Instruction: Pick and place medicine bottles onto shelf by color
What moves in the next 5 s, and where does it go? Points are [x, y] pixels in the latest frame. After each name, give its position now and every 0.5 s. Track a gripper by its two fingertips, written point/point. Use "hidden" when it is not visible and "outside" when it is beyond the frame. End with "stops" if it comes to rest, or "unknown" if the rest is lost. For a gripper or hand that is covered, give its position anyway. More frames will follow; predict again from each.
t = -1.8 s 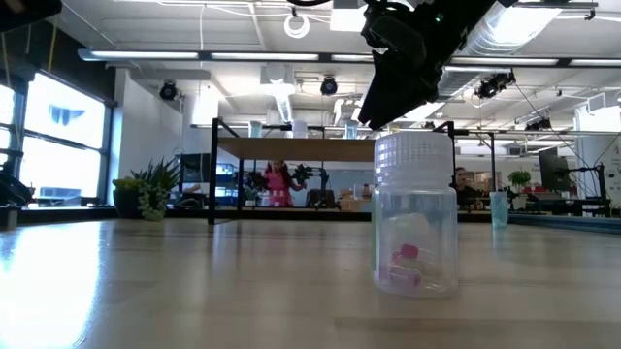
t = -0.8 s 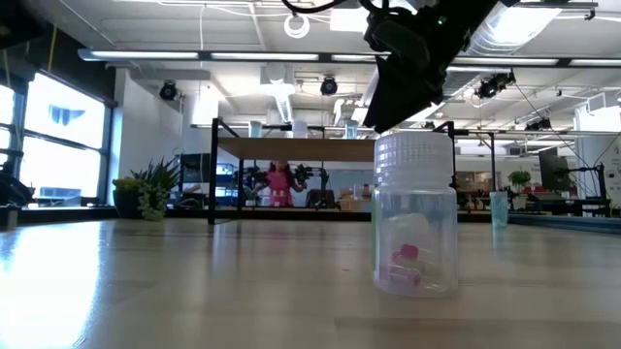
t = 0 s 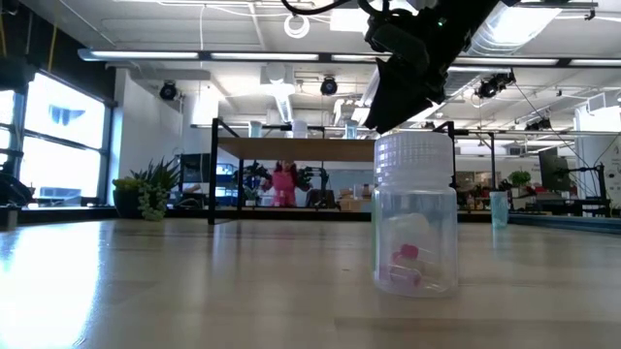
yellow medicine bottle: hidden hidden hidden hidden hidden hidden [168, 163] [255, 78] [309, 23] [314, 12] [319, 1]
robot's left gripper: outside outside outside outside outside [46, 218]/[20, 224] [184, 187]/[169, 192] [271, 84]/[263, 84] [319, 21]/[315, 18] outside outside
robot's right gripper: [368, 128]/[378, 133] [369, 129]/[379, 134] [369, 130]/[380, 134] [370, 130]/[380, 135] [363, 125]/[374, 131] [348, 104]/[356, 114] [336, 41]/[342, 55] outside/[347, 14] outside outside outside

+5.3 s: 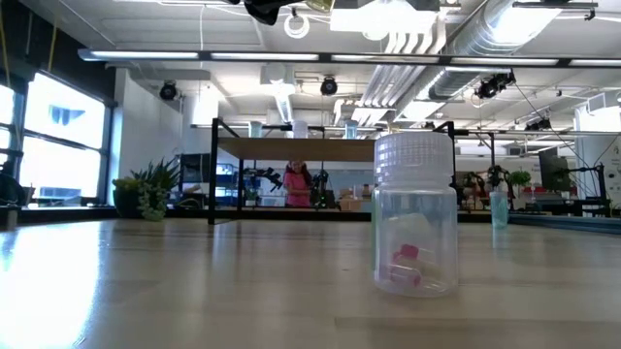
yellow medicine bottle: [319, 1] [319, 1] [319, 3] [329, 9] [348, 15] [378, 26] [394, 58] [400, 102] [401, 124] stops
robot's left gripper: outside outside [319, 9]/outside [277, 14]/[267, 6] [265, 42]/[256, 35] [260, 36]/[251, 27] stops
robot's right gripper: outside outside outside outside outside outside [394, 61]/[402, 63] [397, 94]/[406, 95] [392, 120]/[401, 121] stops

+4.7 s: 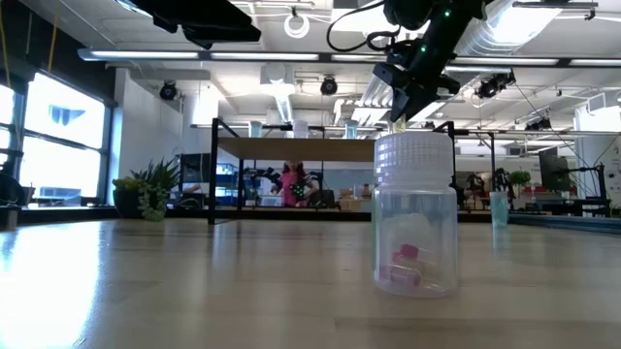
robot's left gripper: [260, 36]/[251, 26] [260, 36]/[251, 26] [259, 37]/[251, 28] [257, 42]/[248, 32] [256, 45]/[247, 36] [239, 55]/[224, 43] [216, 12]/outside [206, 0]/outside [202, 10]/outside stops
robot's right gripper: [393, 122]/[401, 123] [392, 122]/[405, 122] [394, 114]/[407, 114] [412, 95]/[425, 97] [451, 96]/[464, 96] [493, 112]/[507, 110] [520, 149]/[538, 146] [528, 167]/[547, 164] [521, 158]/[541, 158] [501, 156]/[520, 157] [496, 149]/[517, 148]

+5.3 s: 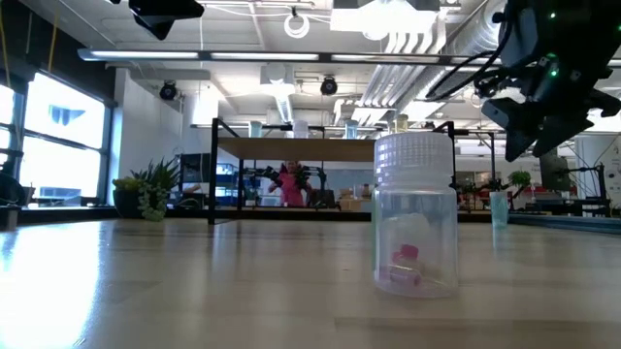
green medicine bottle: [499, 209] [499, 209] [499, 209] [499, 209] [499, 209] [499, 209] [499, 209] [497, 209] [495, 209] [499, 207] [475, 176]
robot's left gripper: [203, 10]/outside [203, 13]/outside [204, 12]/outside [204, 13]/outside [204, 13]/outside [204, 13]/outside [203, 13]/outside [203, 13]/outside [203, 14]/outside [199, 22]/[183, 3] [199, 23]/[183, 4]
robot's right gripper: [509, 160]/[535, 156] [523, 183]/[548, 180] [502, 180]/[526, 182] [495, 187]/[520, 189] [490, 184]/[514, 185] [488, 184]/[512, 185] [488, 193]/[512, 191] [482, 195]/[502, 194] [486, 195]/[498, 195] [491, 192]/[503, 192] [495, 182]/[506, 184]

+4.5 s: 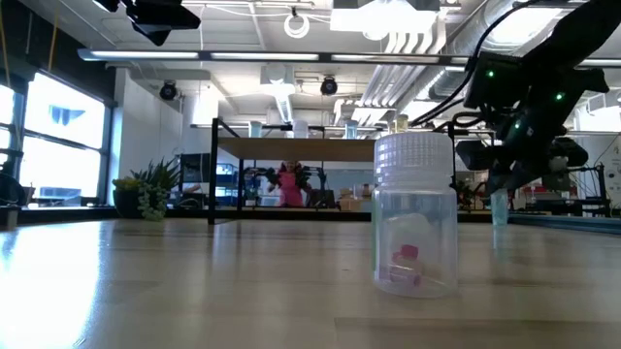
green medicine bottle: [499, 207] [475, 176] [452, 145] [428, 114] [402, 89] [359, 83] [307, 75] [281, 83] [264, 80] [251, 75] [250, 75]
robot's left gripper: [199, 22]/[183, 3] [199, 23]/[183, 4] [199, 23]/[183, 4] [200, 24]/[184, 5] [205, 41]/[192, 20] [243, 79]/[235, 69] [261, 120]/[255, 110] [233, 138]/[221, 121] [239, 108]/[225, 84] [240, 105]/[227, 81] [262, 88]/[254, 65]
robot's right gripper: [491, 192]/[503, 192] [495, 182]/[506, 184] [471, 157]/[480, 162] [431, 95]/[435, 105] [407, 68]/[410, 79] [362, 60]/[366, 71] [307, 51]/[311, 63] [283, 60]/[289, 71] [266, 58]/[273, 69] [256, 47]/[262, 59] [255, 45]/[262, 57]

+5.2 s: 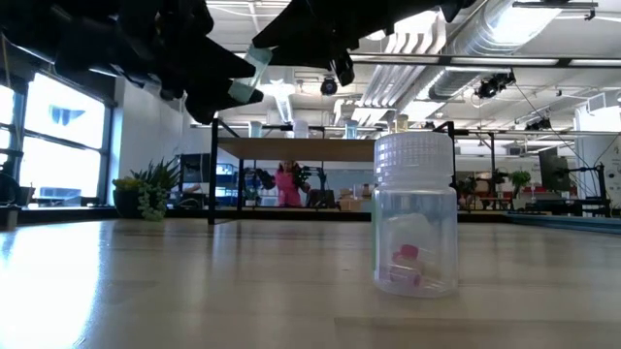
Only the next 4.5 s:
green medicine bottle: [249, 75] [251, 76] [251, 73] [246, 69] [243, 73] [241, 79] stops
robot's left gripper: [262, 96]/[255, 75] [260, 97]/[256, 87] [259, 97]/[256, 91] [257, 79]/[256, 74] [248, 78]/[247, 73] [247, 90]/[247, 86] [245, 98]/[246, 95] [245, 99]/[246, 95] [246, 93]/[247, 88] [246, 93]/[247, 88]
robot's right gripper: [256, 46]/[262, 58] [256, 48]/[263, 59] [254, 41]/[265, 62] outside/[264, 21] outside/[269, 0] [264, 15]/[273, 34] [233, 38]/[243, 56] [233, 57]/[243, 73] [234, 61]/[244, 76] [236, 65]/[242, 74]

